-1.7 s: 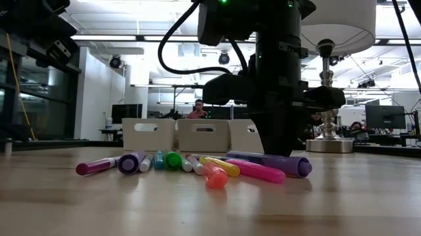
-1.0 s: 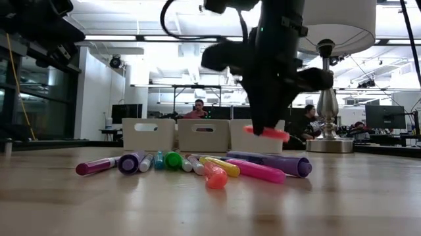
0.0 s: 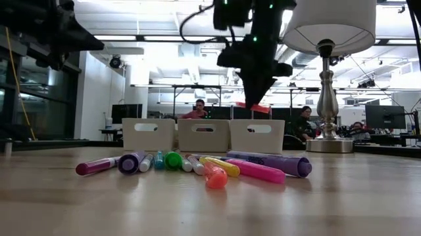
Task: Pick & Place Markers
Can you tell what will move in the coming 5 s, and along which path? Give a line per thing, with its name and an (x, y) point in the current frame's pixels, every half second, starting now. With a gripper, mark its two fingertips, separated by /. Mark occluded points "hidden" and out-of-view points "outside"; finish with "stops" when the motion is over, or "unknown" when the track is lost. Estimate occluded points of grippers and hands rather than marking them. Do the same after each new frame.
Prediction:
orange highlighter: (253, 107) (254, 116) (254, 125) hidden hidden hidden hidden hidden hidden hidden hidden
robot's left gripper: (104, 47)/(104, 47) (105, 47)/(105, 47) (103, 54)/(103, 54) (101, 56)/(101, 56) (100, 58)/(100, 58) (100, 58)/(100, 58) (98, 57)/(98, 56) (97, 56)/(97, 56) (85, 49)/(85, 49) (81, 53)/(81, 53) (80, 56)/(80, 56)
robot's right gripper: (251, 108)/(252, 108) (247, 109)/(248, 109) (246, 121)/(248, 121) (249, 127)/(255, 127) (239, 96)/(247, 98) (240, 81)/(248, 83) (260, 70)/(267, 75) (273, 50)/(282, 60) (247, 49)/(262, 62) (235, 61)/(243, 69) (248, 104)/(265, 116)

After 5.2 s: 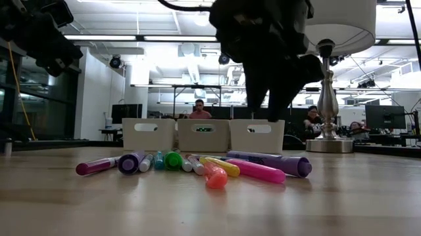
purple marker: (270, 163) (270, 163) (276, 163) (281, 162) (284, 162) (280, 133) (230, 62) (188, 26) (178, 9) (180, 10) (190, 5)
robot's left gripper: (80, 57)/(80, 56) (80, 60)/(80, 60) (80, 60)/(80, 60) (79, 63)/(79, 63) (80, 64)/(80, 64) (82, 62)/(82, 61) (101, 22)/(101, 21) (131, 6)/outside (158, 4)/outside outside (188, 0)/outside
robot's right gripper: (253, 112)/(271, 121) (256, 151)/(273, 154) (276, 178)/(293, 173) (284, 178)/(293, 174) (290, 177)/(294, 175) (275, 138)/(280, 138) (226, 66)/(230, 68) (183, 26)/(186, 30) (167, 1)/(170, 6) (168, 2)/(170, 7) outside/(182, 2)

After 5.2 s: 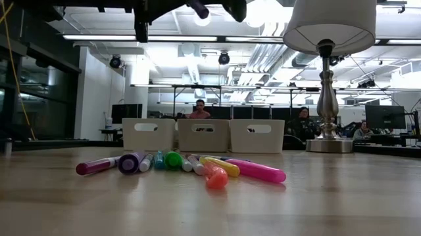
purple marker: (194, 3) (195, 5) (193, 16) (180, 55) (166, 95) (159, 112) (158, 120) (158, 123) (158, 123) hidden hidden
robot's left gripper: outside outside (189, 3)/outside (175, 45)/(178, 41) (162, 86)/(165, 85) (160, 108)/(163, 107) (162, 120)/(165, 118) (160, 122)/(165, 121) (164, 122)/(171, 119) (160, 109)/(170, 105) (173, 71)/(182, 65)
robot's right gripper: outside/(185, 1) outside/(186, 3) outside/(195, 10) (250, 16)/(256, 25) (263, 25)/(269, 31) (264, 27)/(271, 31) (267, 30)/(275, 33) (272, 32)/(280, 36) (274, 26)/(281, 31) (282, 19)/(288, 26) (281, 10)/(287, 18)

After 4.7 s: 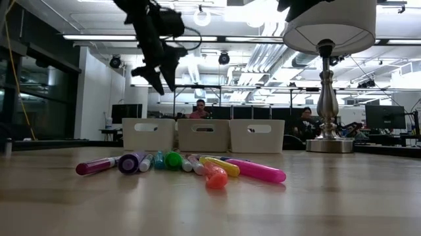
blue pen: (221, 159) (221, 159) (221, 159) (221, 159) (221, 159) (221, 159) (221, 159) (223, 159) (236, 160) (241, 159) (240, 156)
robot's left gripper: (162, 94)/(172, 91) (172, 60)/(180, 54) (150, 64)/(155, 54) (119, 35)/(117, 19) (100, 24)/(94, 7) (95, 31)/(88, 16) (94, 33)/(87, 19) (94, 33)/(87, 19) stops
robot's right gripper: (280, 13)/(286, 21) (276, 9)/(283, 18) outside/(245, 11) (181, 22)/(194, 36) (187, 71)/(205, 79) (205, 125)/(225, 127) (211, 163)/(233, 163) (231, 175)/(249, 170) (247, 175)/(261, 169) (243, 173)/(251, 167) (247, 171)/(248, 170)

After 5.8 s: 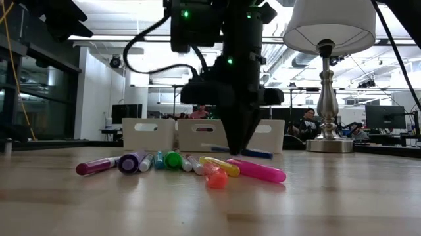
blue pen: (237, 151) (219, 126) (193, 102) (203, 109) (208, 117) hidden hidden hidden hidden hidden hidden
robot's left gripper: (92, 36)/(86, 21) (92, 36)/(86, 21) (93, 37)/(88, 22) (93, 37)/(88, 22) (92, 37)/(87, 22) (88, 41)/(83, 26) (88, 41)/(83, 26) (87, 42)/(82, 27) (88, 41)/(83, 26) (95, 32)/(92, 14) (95, 32)/(92, 15)
robot's right gripper: (238, 153)/(239, 153) (216, 119)/(217, 119) (190, 101)/(191, 102) (204, 106)/(205, 106) (208, 116)/(209, 116) (210, 127)/(212, 128) (203, 120)/(212, 124) (192, 82)/(202, 88) (208, 65)/(221, 72) (251, 45)/(265, 56) (260, 92)/(275, 105)

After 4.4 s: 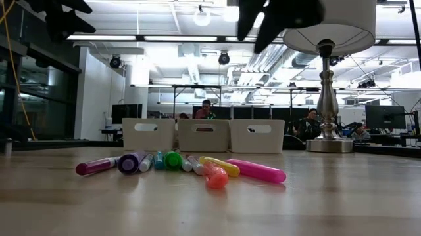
pink highlighter: (256, 170) (256, 170) (256, 170) (256, 170) (256, 170) (262, 169) (264, 168) (275, 167) (270, 120) (253, 94) (248, 98)
robot's left gripper: (95, 32)/(91, 14) (95, 32)/(92, 15) (92, 27)/(86, 9) (80, 14)/outside (74, 27)/(62, 6) (72, 25)/(58, 4) (70, 23)/(54, 2) (70, 23)/(54, 2) (70, 24)/(55, 2) (71, 24)/(56, 3) (72, 25)/(58, 4)
robot's right gripper: (241, 43)/(255, 53) (260, 84)/(275, 97) (247, 77)/(264, 91) (248, 120)/(268, 126) (253, 164)/(273, 163) (282, 200)/(297, 192) (291, 196)/(296, 193) (289, 183)/(291, 183) (276, 123)/(279, 123) (256, 91)/(258, 91) (250, 100)/(252, 100)

